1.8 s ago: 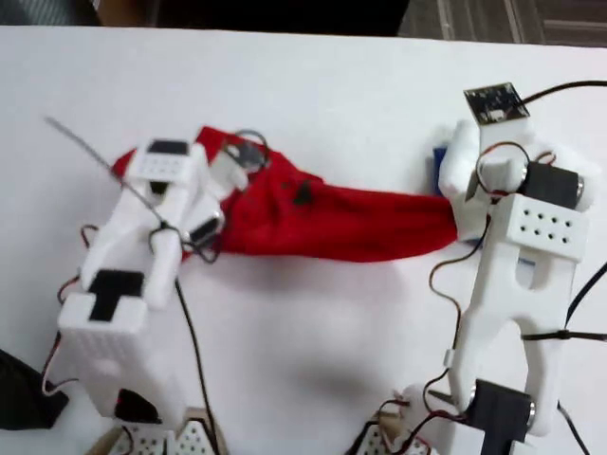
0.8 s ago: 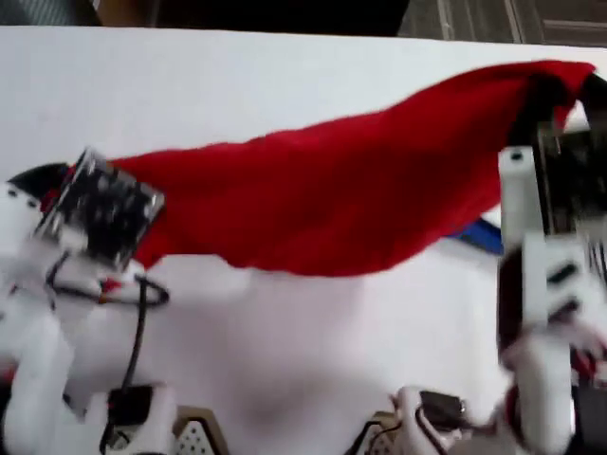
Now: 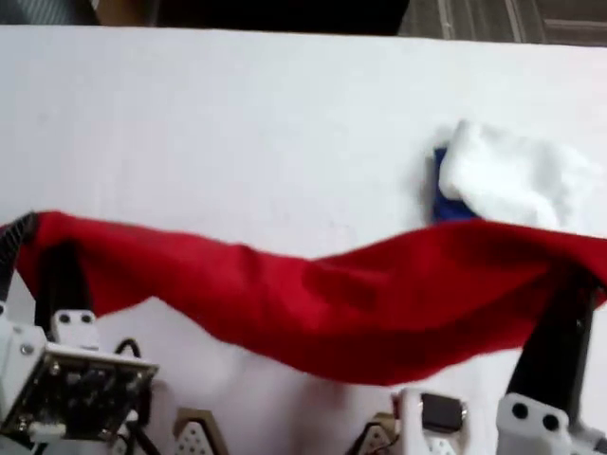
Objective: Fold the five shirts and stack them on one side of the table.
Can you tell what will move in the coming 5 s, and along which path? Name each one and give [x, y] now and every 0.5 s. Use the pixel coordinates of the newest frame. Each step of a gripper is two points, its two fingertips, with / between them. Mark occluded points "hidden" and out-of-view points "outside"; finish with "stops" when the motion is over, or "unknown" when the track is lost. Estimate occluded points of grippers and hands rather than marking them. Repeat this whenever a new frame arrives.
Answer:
red shirt: [327, 298] [336, 272] [340, 266] [302, 165] [290, 196] [287, 208] [285, 207] [285, 207] [286, 207] [286, 206] [282, 204]
left gripper: [34, 216]/[62, 241] [45, 215]/[71, 236] [59, 206]/[85, 222] [148, 105]/[160, 116] [139, 142]/[151, 150] [140, 163]/[151, 170] [123, 150]/[153, 164] [113, 148]/[153, 165] [119, 161]/[156, 180] [126, 168]/[156, 185] [138, 143]/[147, 150]
right gripper: [582, 268]/[605, 277] [599, 244]/[605, 250] [599, 192]/[605, 196] [468, 41]/[487, 33] [412, 106]/[425, 100] [386, 140]/[396, 134] [381, 141]/[391, 135] [386, 138]/[396, 132] [397, 136]/[407, 131] [406, 136]/[416, 130] [406, 136]/[416, 130]

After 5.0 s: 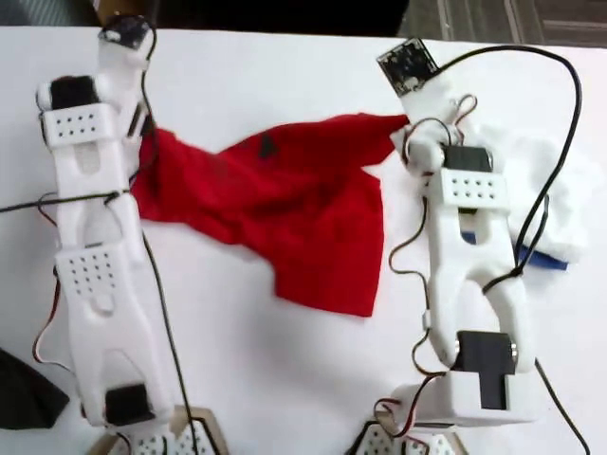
red shirt: [282, 204] [284, 204] [286, 205] [287, 205] [281, 202] [282, 202] [286, 199] [288, 197] [284, 197] [293, 193] [336, 204]
left gripper: [138, 143]/[147, 150] [143, 152]/[162, 161] [147, 161]/[176, 171] [147, 159]/[182, 170] [134, 132]/[161, 144] [152, 176]/[182, 193] [176, 167]/[191, 175] [187, 153]/[195, 159] [177, 146]/[186, 151] [141, 145]/[152, 152] [145, 169]/[156, 175]
right gripper: [406, 136]/[416, 130] [406, 136]/[416, 130] [406, 136]/[416, 130] [406, 136]/[416, 130] [406, 136]/[416, 130] [406, 136]/[416, 130] [406, 136]/[416, 130] [406, 136]/[416, 130] [408, 133]/[419, 127] [442, 105]/[458, 100] [478, 90]/[508, 86]

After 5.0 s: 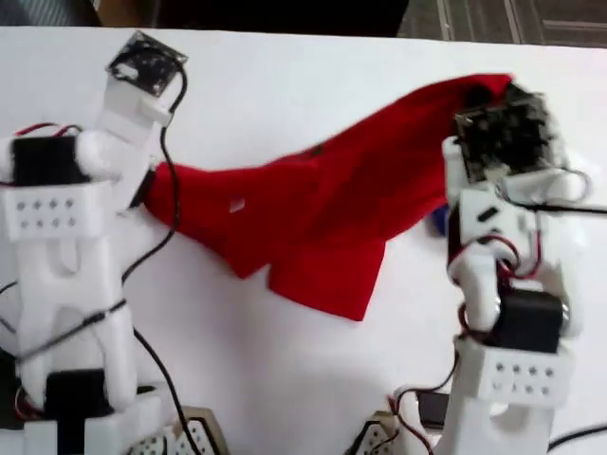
red shirt: [336, 204] [312, 216] [308, 217] [305, 217] [303, 216] [305, 215] [303, 203] [303, 190] [302, 199] [301, 207] [300, 206]
left gripper: [145, 169]/[156, 175] [173, 178]/[181, 185] [179, 175]/[203, 190] [181, 175]/[216, 196] [175, 192]/[205, 208] [201, 196]/[219, 207] [205, 179]/[214, 184] [202, 164]/[211, 170] [206, 191]/[216, 197] [209, 210]/[218, 217] [209, 205]/[218, 212]
right gripper: [478, 90]/[508, 86] [409, 131]/[424, 126] [403, 137]/[418, 132] [399, 142]/[413, 137] [399, 142]/[413, 137] [399, 142]/[413, 137] [416, 128]/[429, 123] [434, 110]/[448, 105] [420, 118]/[433, 113] [408, 125]/[421, 119] [408, 125]/[421, 119]

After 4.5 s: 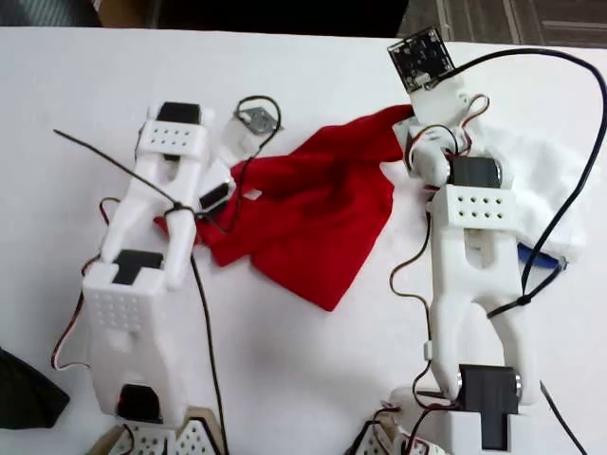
red shirt: [301, 207] [300, 206] [300, 203] [299, 203] [299, 206] [299, 203] [301, 197] [303, 190] [317, 159] [330, 161] [337, 237]
left gripper: [209, 210]/[218, 217] [209, 205]/[218, 212] [209, 188]/[219, 194] [203, 178]/[220, 188] [204, 189]/[221, 199] [207, 190]/[217, 196] [194, 164]/[204, 171] [180, 139]/[191, 146] [137, 102]/[149, 109] [82, 94]/[94, 101] [16, 139]/[27, 143]
right gripper: [408, 125]/[421, 119] [408, 125]/[421, 119] [408, 125]/[421, 119] [408, 125]/[421, 119] [408, 125]/[421, 119] [411, 121]/[425, 115] [420, 107]/[435, 102] [429, 94]/[445, 88] [467, 39]/[490, 36] [507, 18]/[544, 17] [551, 78]/[603, 77]

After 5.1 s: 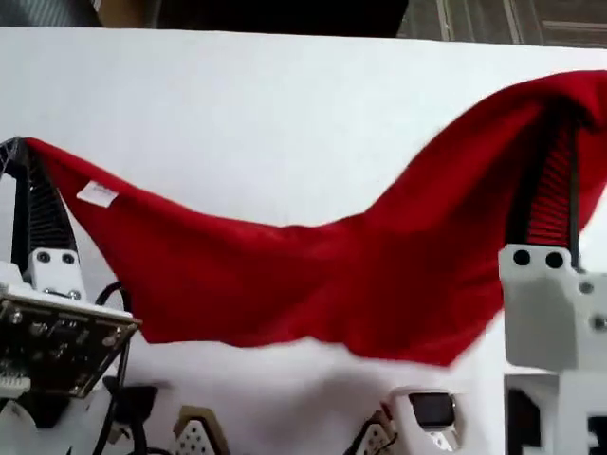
red shirt: [339, 259] [296, 196] [298, 183] [299, 202] [299, 191] [297, 179] [297, 183] [297, 187] [300, 187] stops
left gripper: [16, 139]/[27, 143] [126, 87]/[138, 95] [171, 95]/[181, 101] [173, 135]/[182, 141] [171, 102]/[181, 109] [171, 86]/[181, 93] [126, 62]/[157, 78] [99, 52]/[145, 76] [139, 101]/[179, 122] [176, 143]/[208, 159] [200, 144]/[213, 152]
right gripper: [567, 104]/[605, 107] [430, 5]/[453, 0] [395, 40]/[409, 33] [393, 85]/[405, 79] [395, 61]/[407, 54] [389, 48]/[401, 42] [371, 37]/[384, 31] [358, 28]/[372, 21] [366, 26]/[380, 20] [374, 25]/[387, 18] [379, 26]/[392, 19]

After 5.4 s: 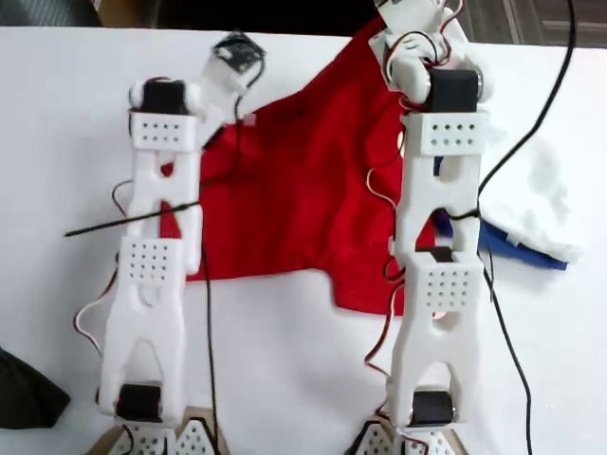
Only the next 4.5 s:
red shirt: [305, 185] [301, 180] [297, 176] [286, 175] [265, 178] [244, 181] [245, 193] [262, 194] [265, 199] [263, 203]
left gripper: [212, 127]/[223, 134] [136, 125]/[148, 132] [60, 123]/[73, 130] [27, 117]/[40, 125] [57, 108]/[70, 115] [88, 98]/[100, 104] [99, 124]/[111, 131] [47, 69]/[90, 89] [91, 103]/[135, 122] [157, 138]/[198, 152]
right gripper: [381, 30]/[395, 24] [411, 24]/[437, 16] [440, 17]/[479, 8] [435, 18]/[476, 8] [378, 28]/[406, 19] [322, 39]/[335, 31] [347, 66]/[359, 59] [367, 42]/[380, 36] [358, 56]/[370, 49] [357, 88]/[368, 81]

